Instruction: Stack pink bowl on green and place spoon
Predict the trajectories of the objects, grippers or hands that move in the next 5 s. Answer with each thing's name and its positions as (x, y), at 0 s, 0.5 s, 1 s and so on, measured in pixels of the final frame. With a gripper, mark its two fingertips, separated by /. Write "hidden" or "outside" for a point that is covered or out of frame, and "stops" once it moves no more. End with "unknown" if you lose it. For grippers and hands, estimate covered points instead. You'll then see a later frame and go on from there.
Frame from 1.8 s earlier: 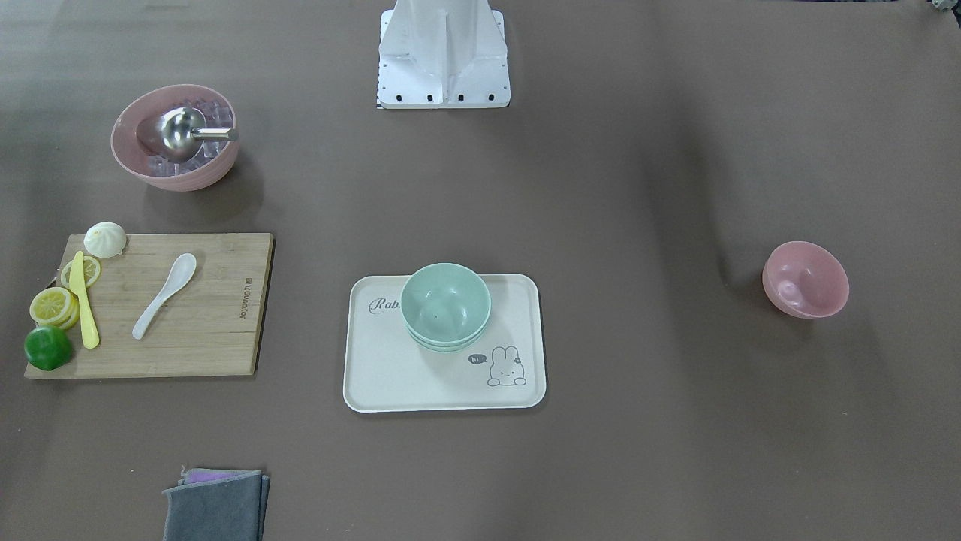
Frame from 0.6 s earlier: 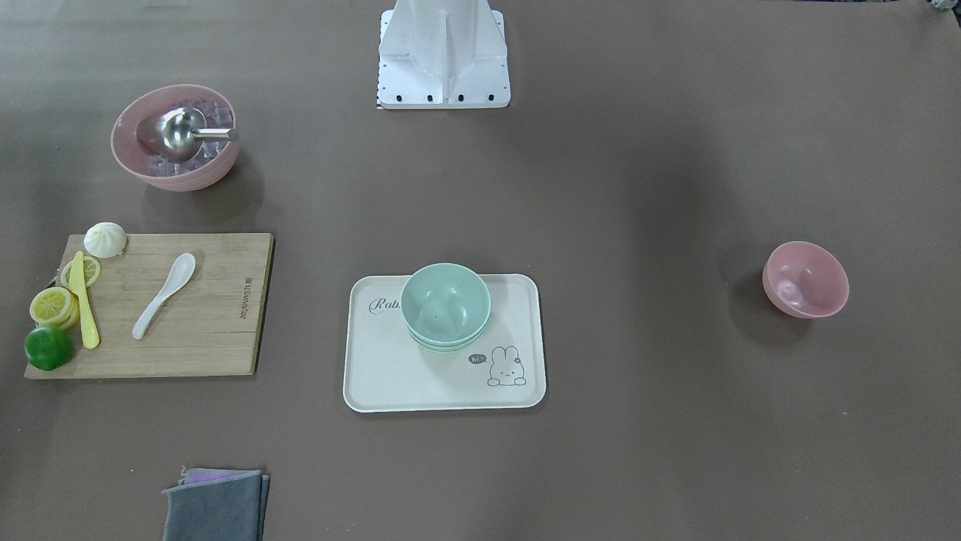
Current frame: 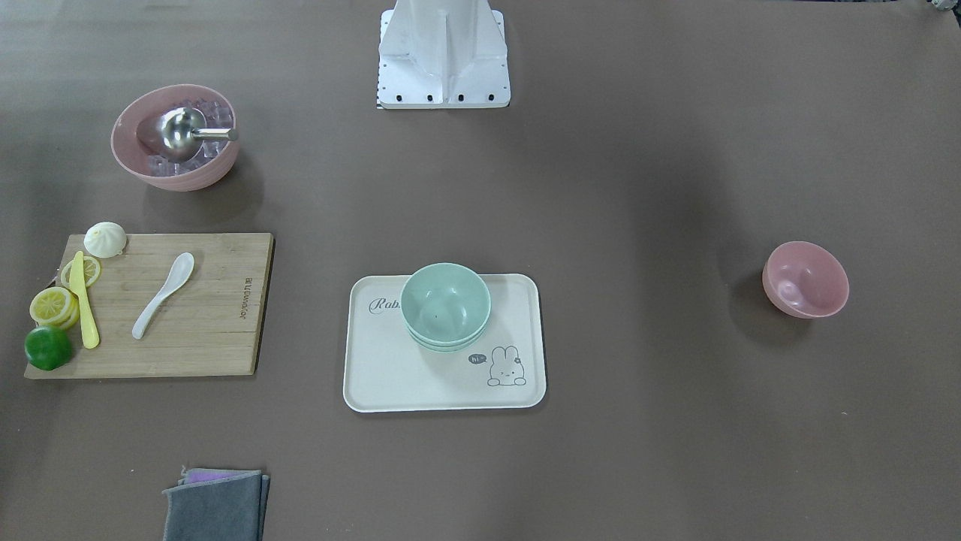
small pink bowl: (805, 280) (805, 280) (805, 280) (805, 280) (733, 280) (656, 280) (579, 280) (503, 282) (460, 285) (453, 292) (447, 297)
robot's left gripper: outside (932, 283)/(879, 266) (870, 289)/(824, 275) (840, 288)/(826, 284) (812, 290)/(811, 289) (747, 297)/(745, 297) (603, 278)/(601, 277) (520, 269)/(518, 269) (494, 280)/(492, 281) (491, 283)/(489, 284) (488, 287)/(486, 287)

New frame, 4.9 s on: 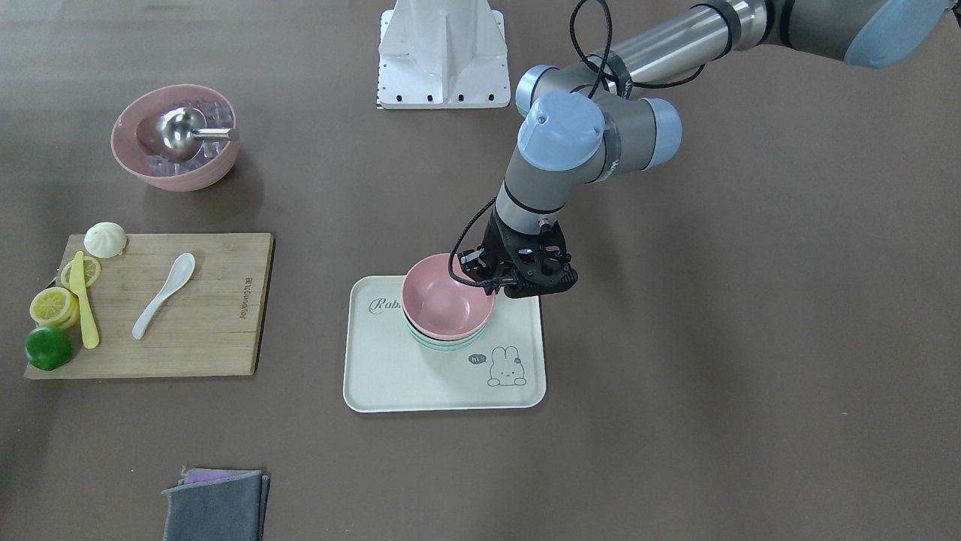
robot's left gripper: (488, 286)/(486, 286) (487, 288)/(485, 288) (485, 291)/(483, 291) (499, 287)/(467, 290) (552, 283)/(497, 284) (732, 281)/(674, 273) outside/(919, 233) outside stops
robot's right gripper: outside outside outside outside outside (59, 260)/outside (121, 274)/(55, 274) (160, 290)/(100, 278) (167, 323)/(124, 301) (174, 322)/(141, 306) (167, 318)/(147, 307)

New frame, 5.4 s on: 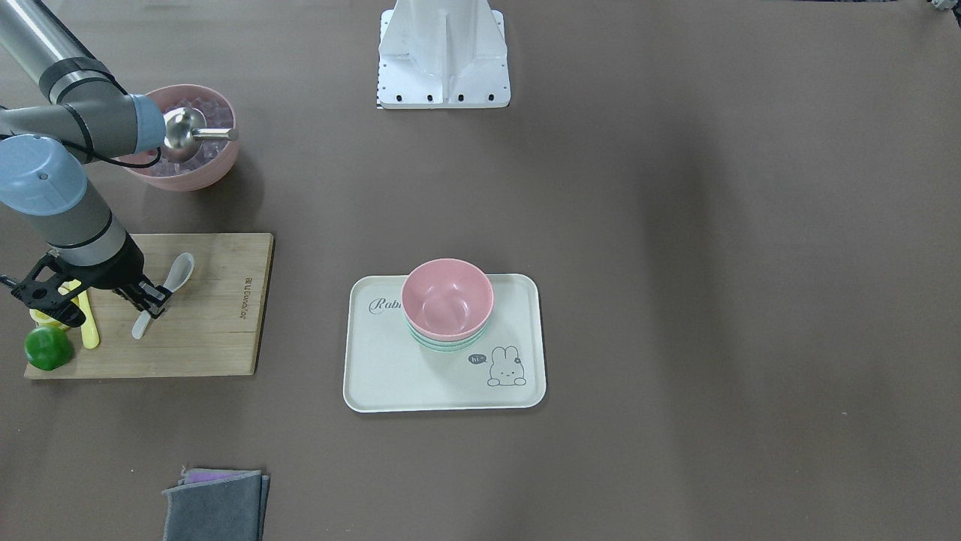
white spoon: (167, 292) (200, 292) (254, 290) (346, 284) (420, 279) (437, 274) (430, 290) (425, 301) stops
robot's right gripper: (162, 315)/(149, 308) (176, 311)/(167, 307) (243, 314)/(234, 308) (343, 315)/(334, 309) (417, 305)/(409, 298) (427, 296)/(419, 289) (424, 300)/(415, 293) (439, 312)/(397, 282) (419, 328)/(370, 294) (304, 370)/(250, 340) (123, 360)/(60, 338)

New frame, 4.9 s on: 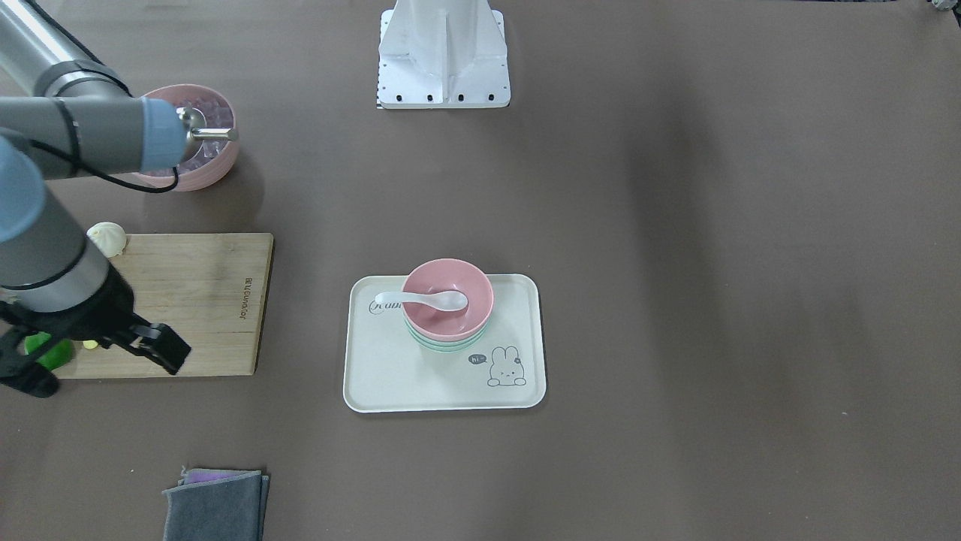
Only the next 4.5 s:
robot's right gripper: (180, 368)/(119, 344) outside outside outside outside outside outside outside outside outside

